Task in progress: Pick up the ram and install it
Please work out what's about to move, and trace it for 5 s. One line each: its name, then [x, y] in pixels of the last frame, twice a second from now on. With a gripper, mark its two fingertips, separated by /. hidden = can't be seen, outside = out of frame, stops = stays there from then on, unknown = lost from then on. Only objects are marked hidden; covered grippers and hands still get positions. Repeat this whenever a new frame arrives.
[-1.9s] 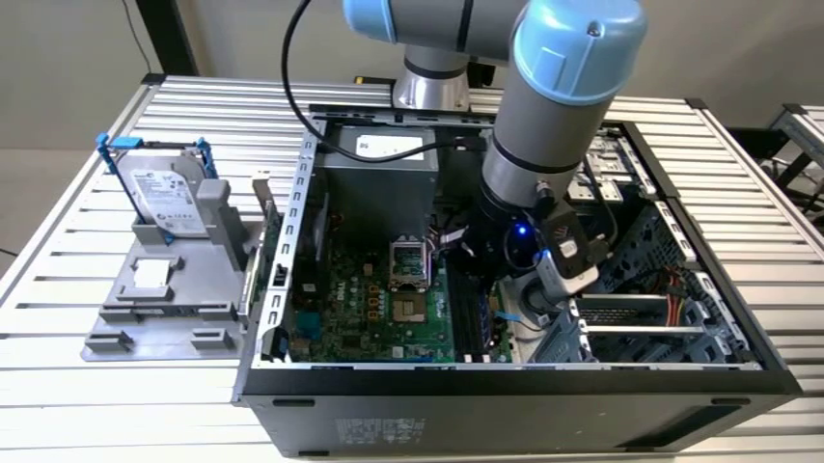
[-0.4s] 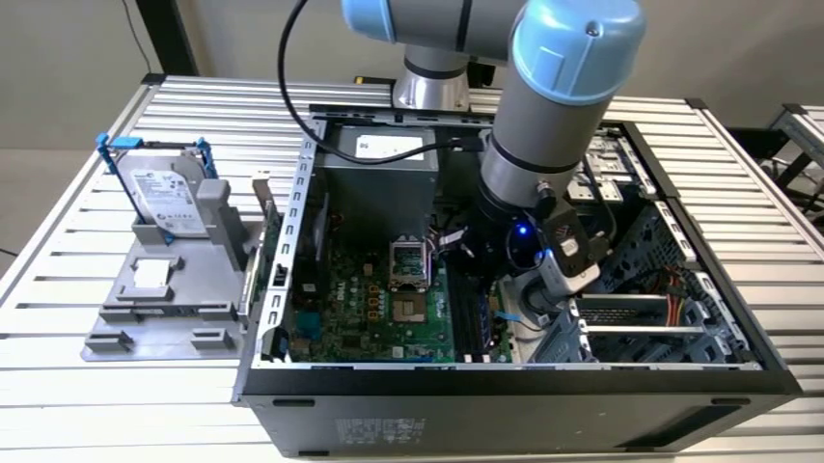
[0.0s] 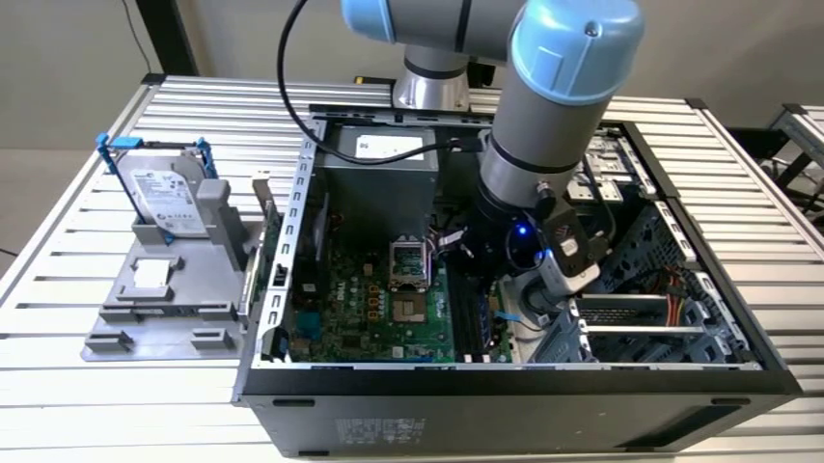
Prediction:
gripper: [479, 289]/[479, 289] [478, 291]/[478, 291] [478, 292]/[478, 292] [480, 292]/[480, 292] [479, 292]/[479, 292] [478, 293]/[478, 293] [478, 293]/[478, 293] [514, 287]/[446, 287] [519, 277]/[449, 276] [524, 267]/[452, 266] [486, 273]/[486, 273]

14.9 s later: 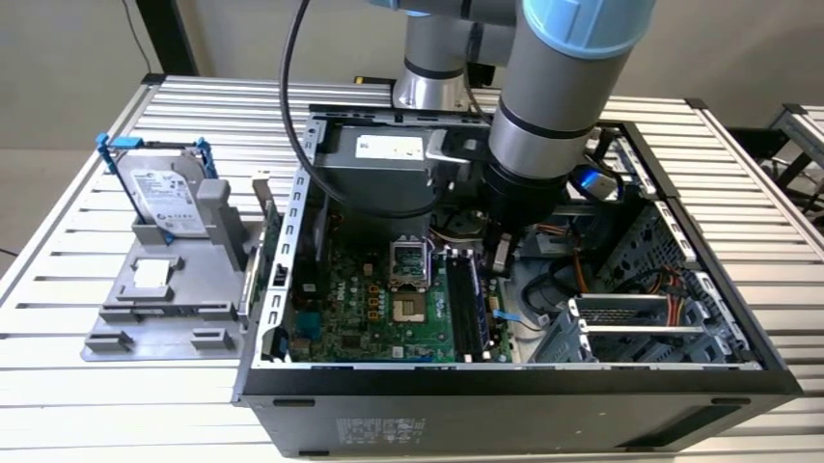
gripper: [486, 273]/[486, 273] [487, 274]/[487, 274] [486, 274]/[486, 274] [486, 275]/[486, 275] [485, 276]/[485, 276] [486, 279]/[486, 279] [486, 282]/[486, 282] [486, 284]/[486, 284] [484, 290]/[484, 290] stops

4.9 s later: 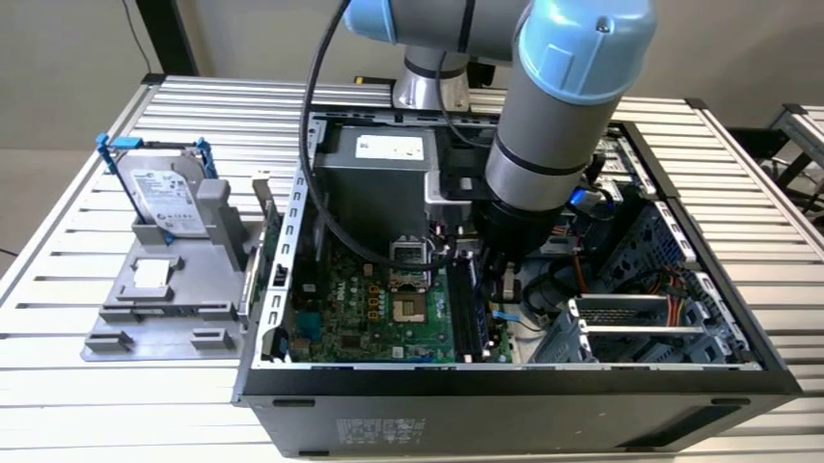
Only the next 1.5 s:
gripper: [482, 294]/[482, 294] [486, 284]/[486, 284] [491, 273]/[491, 273] [496, 260]/[496, 260]

